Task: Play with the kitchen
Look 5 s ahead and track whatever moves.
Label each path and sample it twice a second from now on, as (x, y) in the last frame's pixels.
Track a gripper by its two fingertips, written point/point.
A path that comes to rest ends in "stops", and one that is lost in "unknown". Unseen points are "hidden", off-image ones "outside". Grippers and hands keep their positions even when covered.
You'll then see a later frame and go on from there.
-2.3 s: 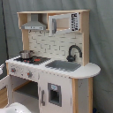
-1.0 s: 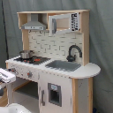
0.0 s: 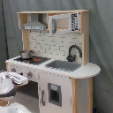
white robot gripper: (22, 74)/(29, 77) (24, 74)/(31, 77) (24, 74)/(31, 75) (26, 73)/(33, 75) (27, 73)/(34, 76) (27, 72)/(34, 75) (26, 73)/(32, 75) (27, 73)/(32, 75) (27, 73)/(31, 75) stops

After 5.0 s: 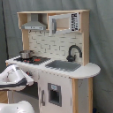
white robot gripper: (28, 72)/(31, 76) (28, 72)/(31, 76) (28, 72)/(30, 76) (28, 72)/(30, 77) (28, 72)/(30, 77) (29, 72)/(29, 77) (29, 72)/(29, 78) (29, 72)/(29, 78) (29, 71)/(29, 78) (29, 71)/(28, 78) (28, 70)/(28, 79)

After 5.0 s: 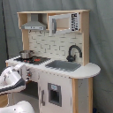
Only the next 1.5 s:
white robot gripper: (28, 70)/(28, 79) (25, 68)/(27, 79) (23, 69)/(26, 79) (23, 66)/(27, 76)

